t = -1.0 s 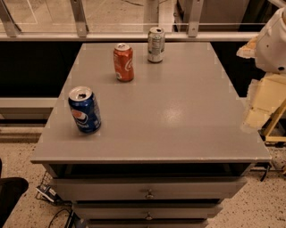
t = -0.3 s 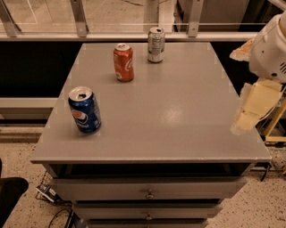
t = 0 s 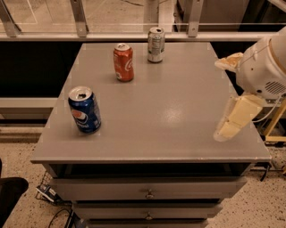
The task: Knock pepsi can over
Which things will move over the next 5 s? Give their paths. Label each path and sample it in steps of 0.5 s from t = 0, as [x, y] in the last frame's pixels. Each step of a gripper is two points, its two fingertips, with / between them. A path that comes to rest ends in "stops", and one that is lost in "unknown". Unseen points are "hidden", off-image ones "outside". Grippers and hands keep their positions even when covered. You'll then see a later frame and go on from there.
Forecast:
robot gripper with cream fingers: [219, 138]/[216, 64] [191, 135]/[193, 67] [176, 132]/[180, 70] [169, 134]/[174, 73] [149, 139]/[154, 81] [130, 144]/[137, 89] [111, 148]/[120, 92] [95, 142]/[106, 88] [84, 134]/[94, 88] [81, 123]/[90, 96] [80, 122]/[89, 97]

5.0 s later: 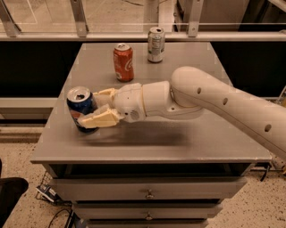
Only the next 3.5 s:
blue Pepsi can: [84, 110] [83, 108] [83, 108] [83, 106] [85, 111] [93, 116] [101, 120] [106, 123]
robot gripper with cream fingers: [80, 122]/[89, 97] [79, 120]/[88, 96] [80, 119]/[88, 96] [82, 119]/[86, 94] [86, 126]/[88, 102] [94, 131]/[95, 107] [101, 136]/[102, 112] [106, 139]/[106, 115]

